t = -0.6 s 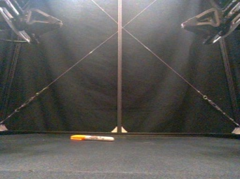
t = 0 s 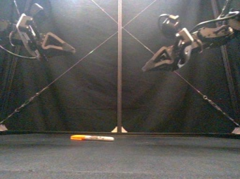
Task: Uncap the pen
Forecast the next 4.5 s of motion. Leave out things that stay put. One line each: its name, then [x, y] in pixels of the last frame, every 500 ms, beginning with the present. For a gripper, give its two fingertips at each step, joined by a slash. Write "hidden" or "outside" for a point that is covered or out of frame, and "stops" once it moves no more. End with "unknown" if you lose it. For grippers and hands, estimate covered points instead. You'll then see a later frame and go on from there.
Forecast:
white marker pen with orange cap: [92, 138] [92, 138] [92, 138] [92, 138] [97, 138] [100, 113] [102, 88] [103, 81] [102, 79] [101, 74]
robot's left gripper: [67, 48]/[67, 48] [69, 60]/[68, 55] [69, 63]/[67, 55] [69, 64]/[67, 56] [70, 71]/[69, 63] [79, 73]/[79, 66] [81, 74]/[82, 66] [81, 74]/[82, 66] [81, 74]/[82, 67] [81, 70]/[82, 61]
robot's right gripper: [147, 63]/[147, 63] [113, 97]/[115, 100] [98, 115]/[104, 118] [99, 126]/[105, 127] [107, 126]/[108, 126] [116, 88]/[116, 88] [115, 79]/[115, 80] [116, 73]/[116, 74] [116, 72]/[116, 73] [116, 69]/[116, 70]

